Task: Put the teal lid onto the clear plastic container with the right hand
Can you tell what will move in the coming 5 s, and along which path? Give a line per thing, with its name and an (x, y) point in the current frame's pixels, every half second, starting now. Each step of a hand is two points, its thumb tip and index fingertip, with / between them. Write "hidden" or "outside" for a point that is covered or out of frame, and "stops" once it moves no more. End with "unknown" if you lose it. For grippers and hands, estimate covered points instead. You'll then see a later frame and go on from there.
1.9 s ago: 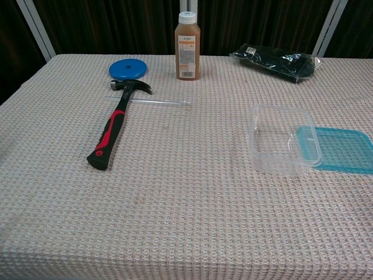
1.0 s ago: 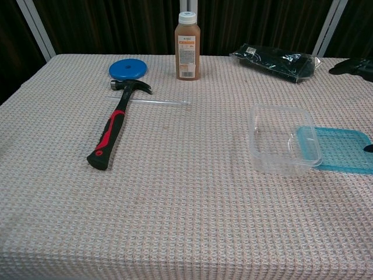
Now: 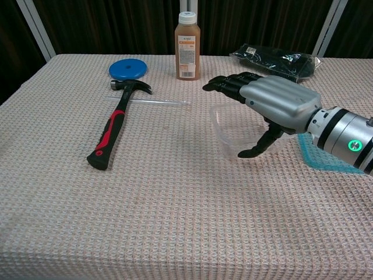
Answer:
teal lid: (339, 149) (339, 149) (335, 145) (327, 134) (323, 131) (323, 131) (327, 125) (333, 110) (299, 103) (262, 118) (253, 120)
right robot hand: (238, 155)/(203, 88) (346, 163)/(316, 86) (363, 164)/(335, 95) (356, 148)/(332, 89) (349, 153)/(309, 100) (337, 156)/(294, 108) (336, 149)/(300, 106) (342, 136)/(308, 92) (310, 131)/(275, 84) (270, 145)/(239, 99) (259, 147)/(231, 102)

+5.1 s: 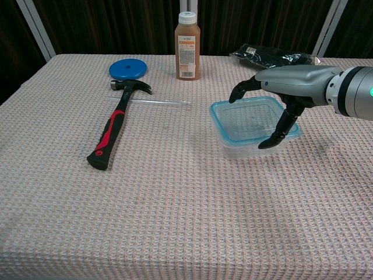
clear plastic container: (253, 129) (253, 129) (249, 129) (249, 129) (249, 129) (248, 129) (247, 128) (249, 128) (244, 123) (246, 125) (249, 127)
teal lid: (253, 120) (252, 122) (249, 121) (249, 121) (249, 122) (248, 123) (247, 123) (249, 120) (243, 114) (245, 117) (249, 120)
right robot hand: (259, 147)/(230, 102) (258, 149)/(230, 104) (253, 150)/(224, 97) (258, 152)/(222, 90) (263, 161)/(219, 91) (265, 180)/(216, 110) (265, 188)/(214, 118) (256, 159)/(209, 91) (242, 160)/(200, 101) (245, 163)/(203, 101) (263, 155)/(219, 86)

